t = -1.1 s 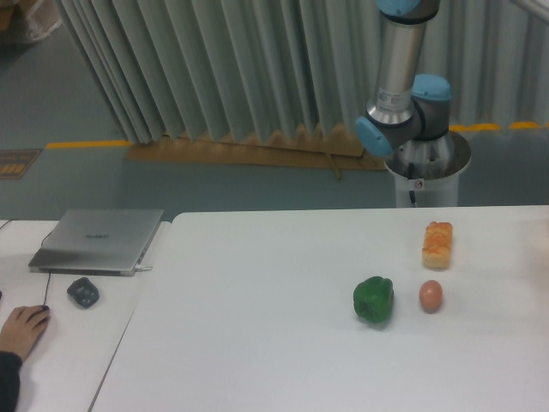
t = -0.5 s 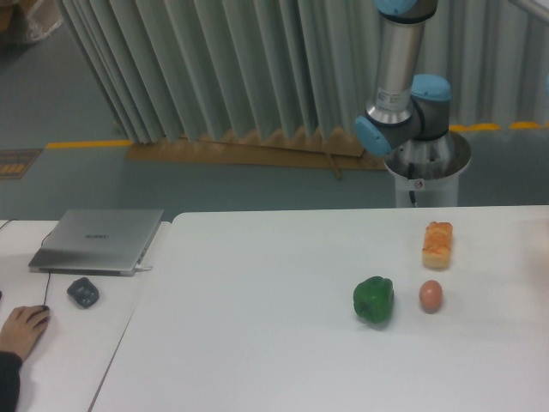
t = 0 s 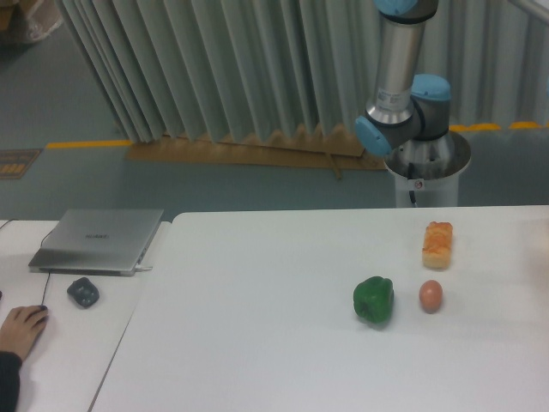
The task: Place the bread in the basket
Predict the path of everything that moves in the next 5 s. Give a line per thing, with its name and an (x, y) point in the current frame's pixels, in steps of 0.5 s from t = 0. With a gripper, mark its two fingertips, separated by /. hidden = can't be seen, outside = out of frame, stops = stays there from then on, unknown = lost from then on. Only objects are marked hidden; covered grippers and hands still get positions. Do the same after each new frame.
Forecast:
golden bread loaf: (437, 245) (437, 245) (437, 245) (437, 245) (437, 245) (437, 245) (437, 245) (437, 245) (442, 250) (451, 253) (460, 256)
gripper: outside outside outside (546, 264)/(490, 252) (508, 238)/(459, 246) (482, 235)/(439, 241) (448, 234)/(407, 242) (452, 235)/(413, 240) (469, 248)/(429, 251) (468, 264)/(450, 264) (462, 267)/(462, 267)

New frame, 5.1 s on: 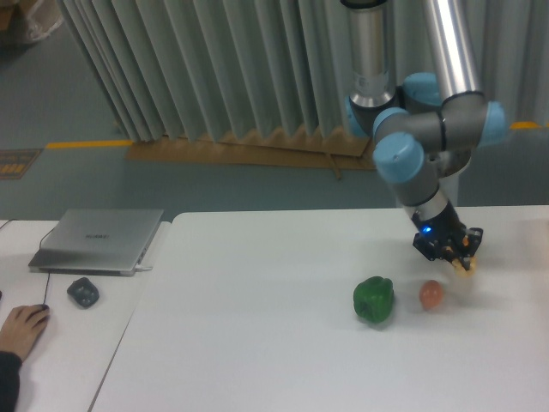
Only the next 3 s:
gripper: (462, 267)/(462, 267) outside outside outside outside outside outside

